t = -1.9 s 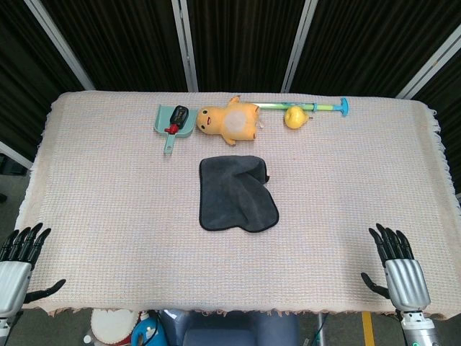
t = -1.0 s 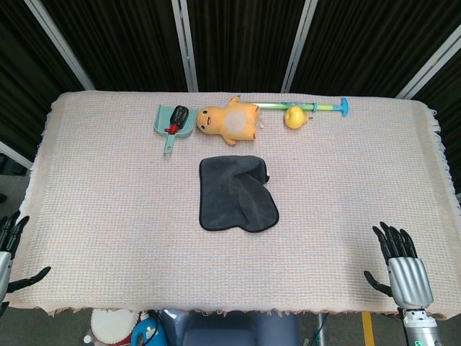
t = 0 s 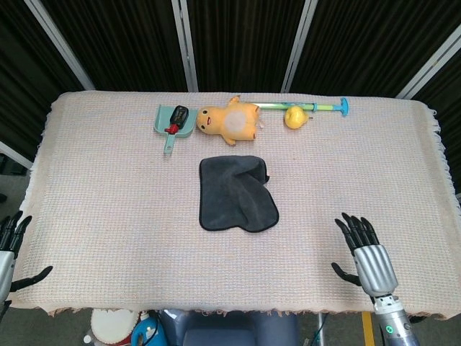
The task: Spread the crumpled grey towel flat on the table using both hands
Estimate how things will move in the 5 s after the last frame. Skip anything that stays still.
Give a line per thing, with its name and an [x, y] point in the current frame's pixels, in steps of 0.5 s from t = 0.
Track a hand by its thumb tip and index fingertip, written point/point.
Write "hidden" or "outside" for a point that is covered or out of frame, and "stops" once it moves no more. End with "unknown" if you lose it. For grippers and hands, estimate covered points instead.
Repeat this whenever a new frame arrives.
grey towel with pink underside: [236, 193] [236, 193] [236, 193] [236, 193] [235, 191] [235, 190] [236, 190] [237, 189] [236, 187] [235, 184] [234, 181]
left robot hand: [53, 267]/[32, 216] [55, 265]/[35, 214] [53, 263]/[32, 213] [52, 261]/[30, 211] [51, 259]/[28, 210] [54, 260]/[32, 211] [56, 261]/[35, 212] [56, 261]/[36, 212] [57, 261]/[37, 212] [60, 260]/[41, 211] [66, 256]/[48, 208]
right robot hand: [332, 264]/[336, 219] [281, 250]/[280, 206] [263, 239]/[264, 198] [259, 234]/[262, 191] [259, 222]/[264, 180] [264, 214]/[271, 183] [269, 210]/[275, 193] [272, 206]/[274, 196] [266, 199]/[267, 189] [254, 188]/[255, 176] [238, 174]/[238, 161]

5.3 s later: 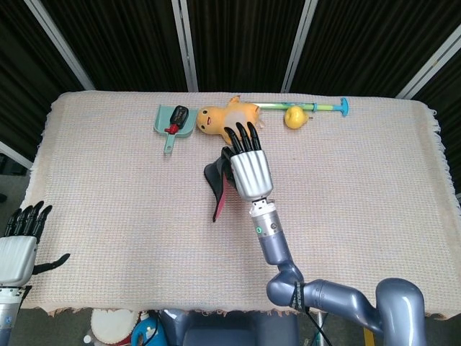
left robot hand: [69, 254]/[52, 205] [102, 233]/[84, 184] [151, 222]/[137, 173] [188, 228]/[176, 180] [207, 228]/[196, 180] [201, 215]/[196, 198] [200, 210]/[196, 205] [199, 207]/[196, 205] [195, 202]/[192, 200] [187, 185]/[185, 182] [188, 164]/[185, 161]
right robot hand: [225, 164]/[224, 151] [219, 166]/[218, 154] [217, 170]/[215, 159] [215, 173]/[214, 161] [215, 174]/[214, 163] [223, 173]/[222, 162] [229, 173]/[227, 161] [233, 173]/[231, 161] [238, 175]/[237, 164] [246, 176]/[245, 166] [253, 164]/[251, 156]

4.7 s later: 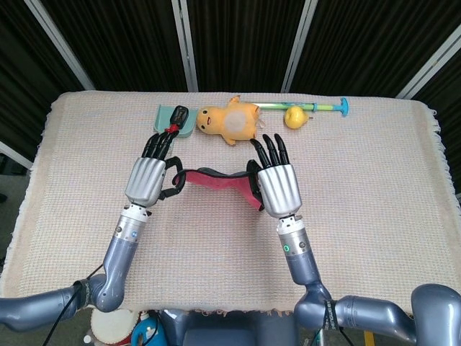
grey towel with pink underside: [228, 182] [230, 173] [234, 160] [237, 143] [244, 158] [244, 177] [242, 190] [245, 198] [248, 210] [249, 216] [250, 217]
left robot hand: [184, 175]/[181, 172] [191, 156]/[188, 154] [205, 142]/[201, 139] [220, 130]/[216, 128] [216, 163]/[213, 160] [203, 193]/[200, 190] [198, 208]/[195, 205] [199, 220]/[196, 218] [199, 231]/[196, 229] [197, 235]/[197, 229] [196, 240]/[199, 223]
right robot hand: [250, 175]/[249, 167] [255, 157]/[253, 149] [256, 133]/[255, 125] [253, 114]/[254, 106] [268, 147]/[268, 139] [279, 182]/[279, 176] [285, 202]/[285, 195] [290, 215]/[290, 209] [291, 225]/[290, 218] [292, 230]/[289, 221] [295, 236]/[288, 210]

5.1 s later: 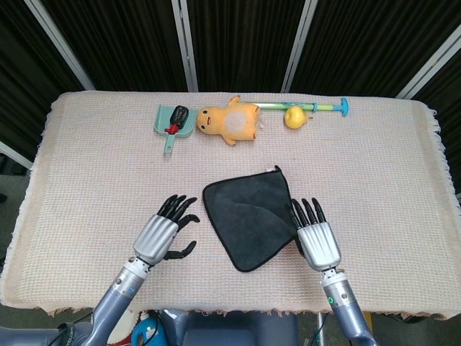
left robot hand: [195, 242]/[199, 221] [166, 246]/[166, 206] [138, 251]/[143, 214] [171, 263]/[190, 239] [208, 275]/[229, 256] [222, 278]/[242, 261] [225, 285]/[244, 269] [205, 295]/[223, 278] [195, 296]/[215, 280] [200, 289]/[222, 271] [200, 259]/[220, 238]
right robot hand: [296, 237]/[287, 205] [310, 242]/[303, 204] [324, 248]/[323, 209] [329, 248]/[331, 209] stops

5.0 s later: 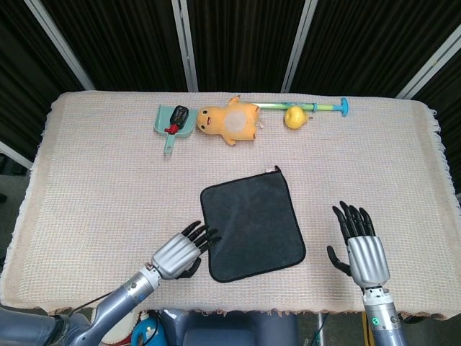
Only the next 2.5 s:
left robot hand: [200, 259]/[220, 238] [192, 228]/[207, 210] [197, 223]/[210, 205] [197, 224]/[211, 206] [189, 223]/[204, 203] [199, 229]/[210, 195]

